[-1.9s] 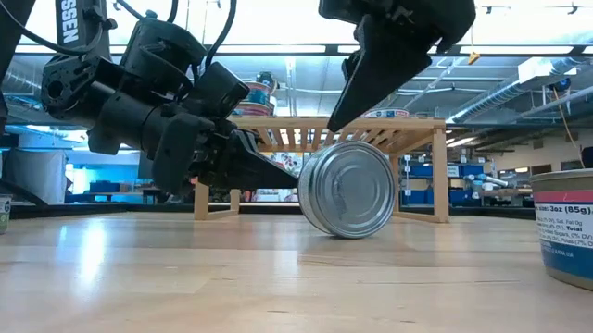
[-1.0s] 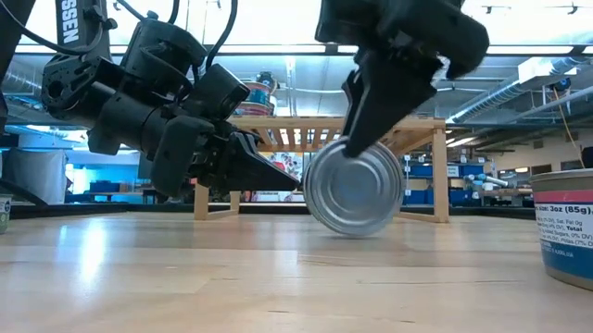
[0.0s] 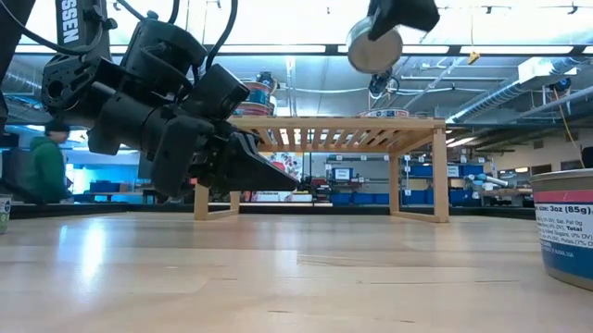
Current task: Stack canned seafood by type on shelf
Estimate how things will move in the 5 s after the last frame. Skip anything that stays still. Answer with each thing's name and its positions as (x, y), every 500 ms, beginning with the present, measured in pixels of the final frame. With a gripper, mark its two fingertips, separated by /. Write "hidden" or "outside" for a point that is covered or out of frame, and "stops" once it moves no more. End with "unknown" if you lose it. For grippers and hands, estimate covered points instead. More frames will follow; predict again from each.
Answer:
green-label tuna can: (374, 46) (386, 62) (397, 78) (390, 93) (390, 93) (389, 95) (386, 97) (387, 102) stops
robot's right gripper: (372, 40)/(369, 26) (382, 76)/(378, 62) (395, 74)/(393, 63) (388, 96)/(385, 84) (385, 104)/(382, 86) (381, 109)/(377, 90) (374, 100)/(373, 82) (376, 96)/(377, 85) (374, 83)/(374, 82) (367, 75)/(367, 75) (369, 95)/(370, 95)

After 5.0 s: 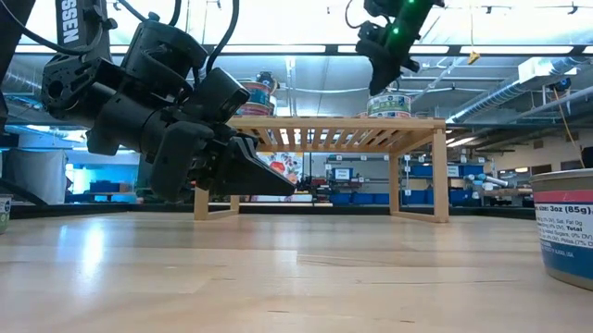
robot's left gripper: (293, 190)/(292, 190) (293, 190)/(292, 190) (294, 181)/(293, 182) (229, 78)/(228, 78) outside outside outside outside outside outside (40, 192)/(40, 192)
robot's right gripper: (369, 95)/(370, 95) (377, 56)/(377, 56) (398, 61)/(398, 61) (396, 67)/(396, 67) (382, 44)/(382, 45) (367, 26)/(367, 26) stops

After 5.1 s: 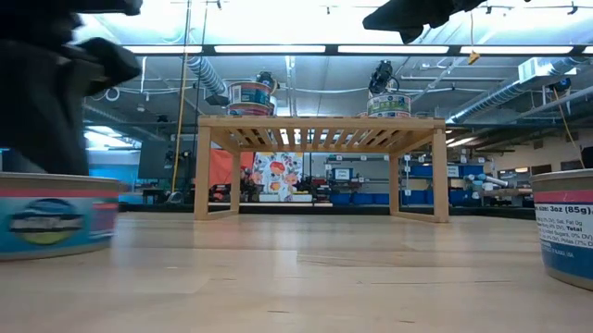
blue and pink salmon can: (39, 216) (156, 216) (177, 213) (171, 213) (173, 213) (179, 214) (168, 215) (176, 215) stops
robot's left gripper: (75, 189)/(74, 189) (179, 212)/(179, 212) (202, 167)/(201, 167) (157, 167)/(156, 166) (165, 186)/(162, 183) (168, 199)/(165, 195) (183, 190)/(183, 190) (205, 158)/(205, 158) (209, 155)/(209, 155) (179, 179)/(175, 175) (190, 189)/(186, 181)
robot's right gripper: (364, 24)/(364, 25) (363, 23)/(363, 23) (363, 23)/(363, 24) (365, 27)/(365, 28) (365, 27)/(365, 28) (365, 27)/(365, 28) (365, 27)/(365, 28) (365, 27)/(365, 28) (355, 37)/(354, 37) (331, 28)/(330, 29) (332, 29)/(332, 30)

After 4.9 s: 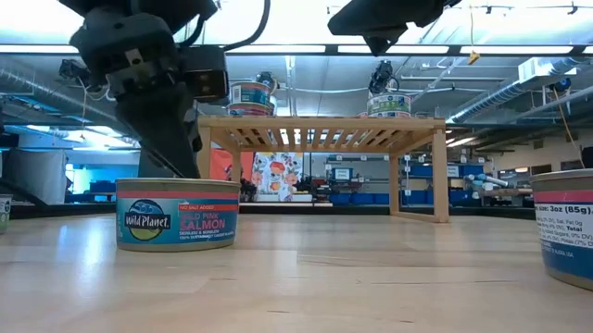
blue and pink salmon can: (178, 215) (181, 215) (176, 214) (218, 181) (239, 185) (269, 187) (335, 185) (399, 185) (423, 184) (419, 184) (411, 185)
robot's left gripper: (195, 185)/(191, 176) (188, 195)/(186, 190) (199, 187)/(199, 187) (229, 137)/(229, 137) (225, 142)/(225, 142) (210, 167)/(208, 169) (202, 166)/(197, 173) (224, 185)/(224, 185) (266, 181)/(266, 181) (273, 179)/(272, 180) (273, 179)/(272, 180)
robot's right gripper: (332, 28)/(331, 29) (333, 30)/(332, 30) (333, 30)/(332, 31) (333, 32)/(332, 33) (333, 36)/(332, 37) (333, 36)/(332, 37) (333, 38)/(331, 46) (392, 73)/(389, 90) (441, 48)/(426, 97) (429, 112)/(419, 136) (420, 124)/(417, 145)

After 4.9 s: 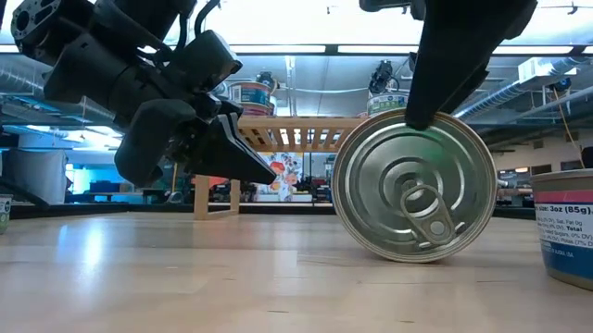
blue and pink salmon can: (414, 185) (399, 185) (383, 185) (381, 185) (382, 185) (381, 185) (374, 162) (344, 84) (327, 90) (311, 96) (298, 102)
robot's left gripper: (273, 179)/(272, 180) (273, 179)/(272, 180) (274, 178)/(273, 178) (273, 178)/(273, 178) (273, 178)/(273, 179) (274, 178)/(274, 178) (274, 177)/(274, 178) (281, 164)/(281, 164) stops
robot's right gripper: (419, 123)/(416, 143) (429, 126)/(422, 143) (422, 130)/(416, 141) (393, 100)/(373, 124) (375, 100)/(351, 132) (380, 132)/(360, 154) (377, 124)/(361, 147) (328, 22)/(332, 53) (294, 34)/(304, 54) (305, 68)/(315, 84) (299, 85)/(310, 101)

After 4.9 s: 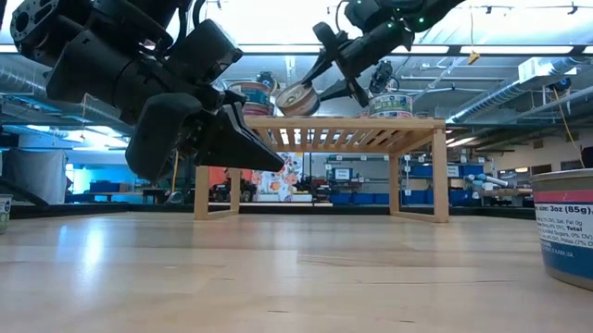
blue and pink salmon can: (297, 101) (299, 105) (301, 108) (307, 111) (309, 113) (316, 116) stops
robot's right gripper: (300, 82)/(311, 98) (299, 91)/(313, 109) (299, 90)/(316, 110) (304, 97)/(315, 108) (310, 104)/(318, 110) (311, 78)/(318, 81) (315, 113)/(315, 113) (306, 115)/(307, 115) (299, 97)/(300, 98) (307, 105)/(311, 106) (309, 106)/(309, 106)

